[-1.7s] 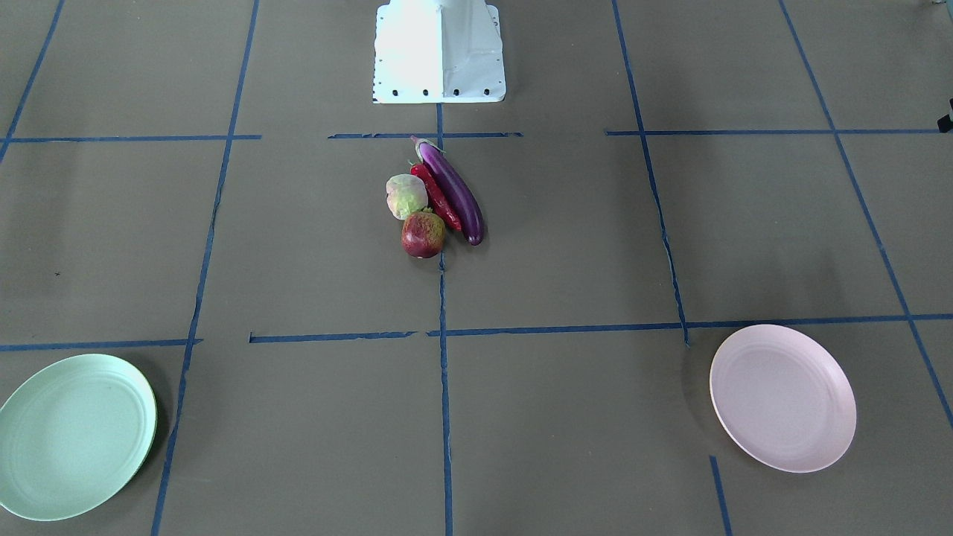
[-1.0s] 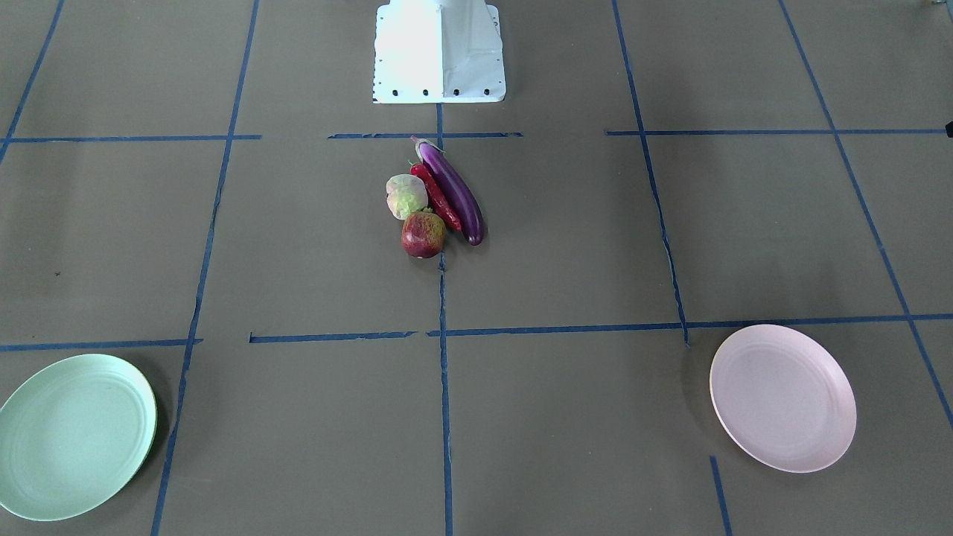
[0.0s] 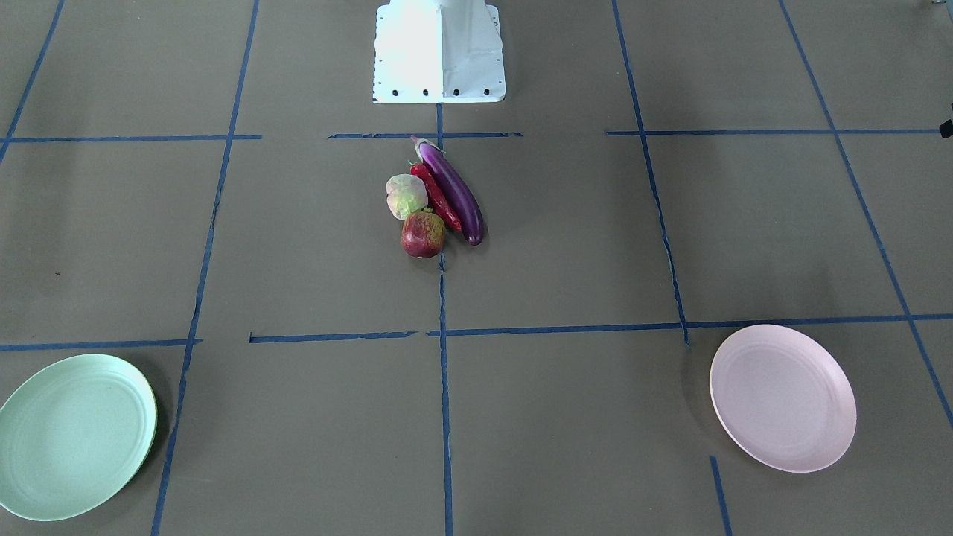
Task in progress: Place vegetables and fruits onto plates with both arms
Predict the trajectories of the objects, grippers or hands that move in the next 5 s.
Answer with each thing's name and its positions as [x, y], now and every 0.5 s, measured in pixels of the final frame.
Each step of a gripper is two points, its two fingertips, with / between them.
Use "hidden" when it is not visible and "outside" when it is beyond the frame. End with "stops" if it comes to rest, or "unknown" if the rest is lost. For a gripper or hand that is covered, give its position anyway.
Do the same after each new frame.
pale green-pink peach: [407, 197] [407, 197] [407, 197] [407, 197] [407, 197] [407, 197] [386, 197] [344, 198] [264, 240] [156, 337] [55, 436]
robot's left gripper: outside/[941, 133] outside/[941, 133] outside/[941, 132] outside/[941, 131] outside/[941, 131] outside/[939, 131] outside/[936, 131] outside/[934, 130] outside/[917, 143] [850, 181]/[804, 176] [671, 197]/[626, 200]
robot's right gripper: outside [44, 214]/outside [288, 227]/[234, 239] [417, 194]/[365, 202] [437, 192]/[385, 195] [432, 201]/[382, 202] [430, 201]/[384, 202] [386, 195]/[346, 196] [276, 246]/[227, 252] [152, 367]/[95, 379] [84, 426]/[24, 441]

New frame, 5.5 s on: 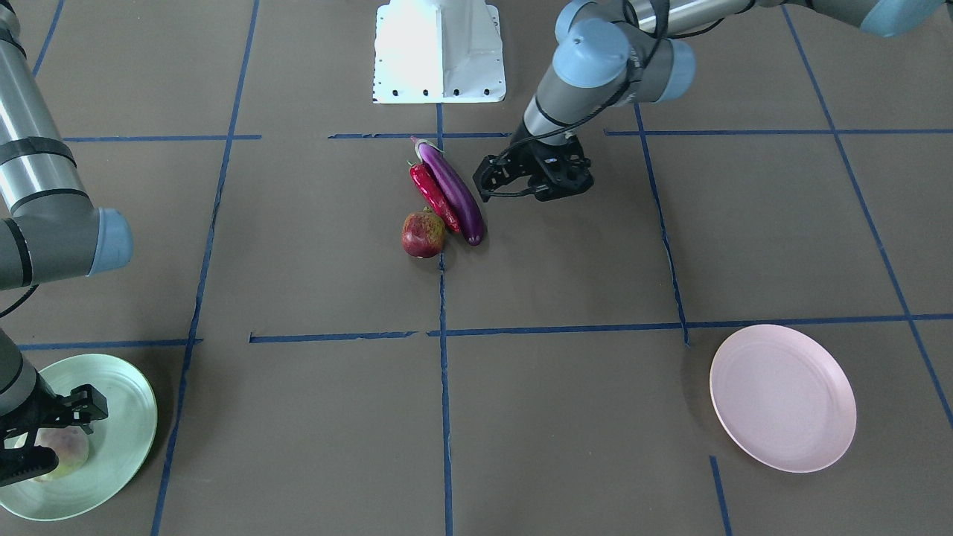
red pomegranate: [423, 234] [423, 234] [423, 234] [423, 234] [423, 234] [423, 234] [423, 234] [423, 234] [423, 236] [421, 240] [319, 301]
purple eggplant: [454, 192] [454, 192] [457, 194] [502, 226] [546, 258] [659, 316] [794, 368] [854, 391] [835, 407] [816, 423] [807, 426]
robot's left gripper: [520, 190]/[476, 199] [487, 190]/[449, 201] [478, 191]/[446, 201] [467, 194]/[451, 199] [519, 240]/[506, 244] [673, 320]/[659, 327] [837, 373]/[823, 382] [884, 380]/[870, 390] [889, 383]/[871, 394] [891, 376]/[847, 405] [860, 369]/[816, 395]
robot's right gripper: [86, 428]/[7, 449] [95, 425]/[16, 447] [96, 423]/[17, 445] [108, 417]/[29, 440] [236, 358]/[170, 372] [368, 273]/[313, 277] [431, 230]/[380, 223] [449, 234]/[400, 223] [449, 242]/[404, 232] [444, 244]/[406, 236] [371, 298]/[328, 292]

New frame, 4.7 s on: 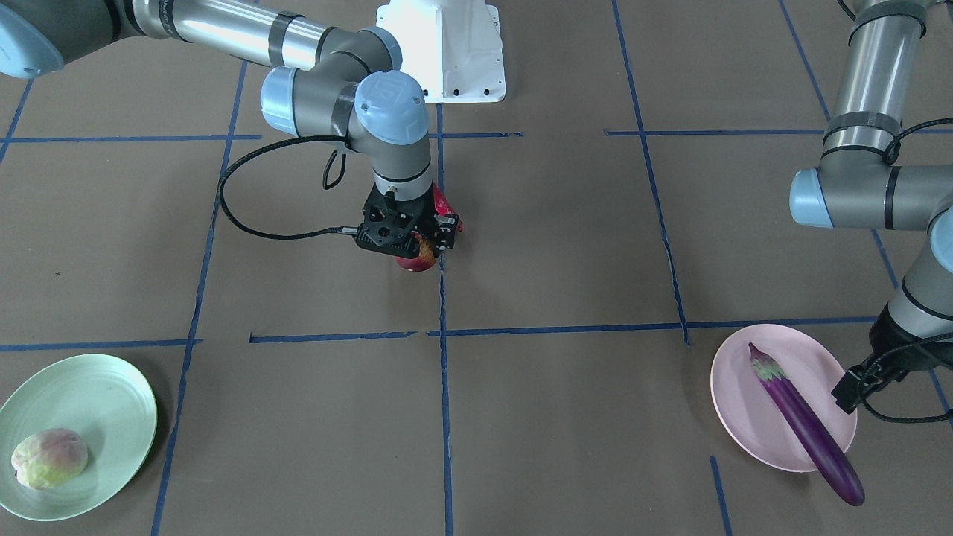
red pomegranate: [417, 249] [258, 333] [116, 388] [72, 398] [34, 407] [31, 409] stops
red chili pepper: [435, 197] [435, 197] [435, 197] [435, 197] [434, 197] [431, 199] [428, 202] [447, 232] [608, 280] [768, 325] [791, 355]
robot's left gripper: [889, 378]/[843, 407] [834, 357]/[793, 383] [721, 320]/[684, 346] [586, 269]/[546, 290] [498, 202]/[459, 225] [459, 199]/[420, 220] [447, 209]/[423, 223] [458, 241]/[449, 248] [613, 305]/[604, 313] [808, 343]/[798, 351] [871, 383]/[861, 391]
robot's right gripper: [434, 255]/[395, 246] [306, 332]/[259, 328] [144, 387]/[88, 385] [92, 403]/[35, 402] [95, 404]/[21, 403] [89, 398]/[17, 399] [88, 392]/[16, 394] [89, 389]/[18, 390] [76, 360]/[9, 363] [44, 320]/outside [42, 297]/outside

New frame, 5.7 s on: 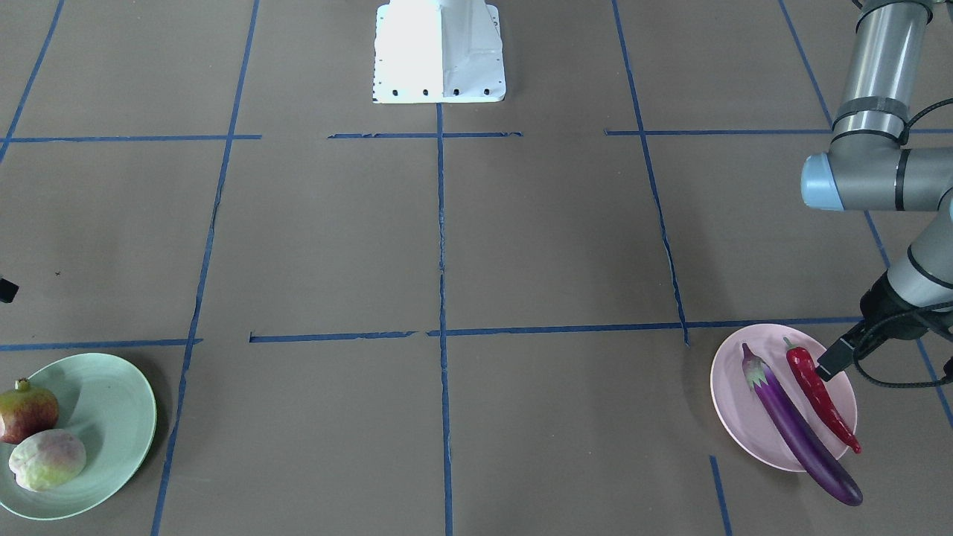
robot's left gripper: [861, 347]/[821, 373] [904, 273]/[852, 275] outside outside outside outside outside outside stops
robot's right gripper: [9, 296]/outside outside outside outside outside outside outside outside outside stops

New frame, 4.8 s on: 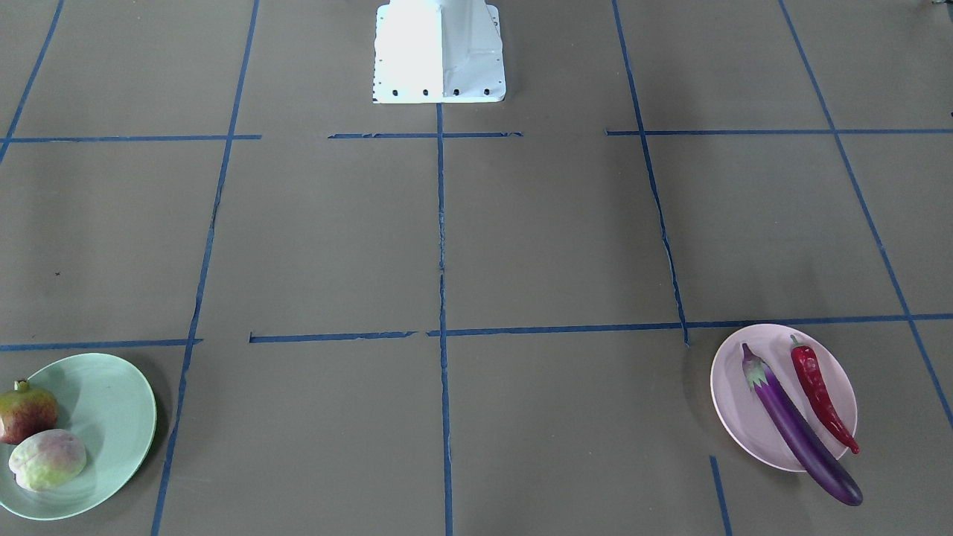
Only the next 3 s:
robot's left gripper: outside outside/[949, 119] outside outside outside/[944, 131] outside/[941, 133] outside/[936, 132]

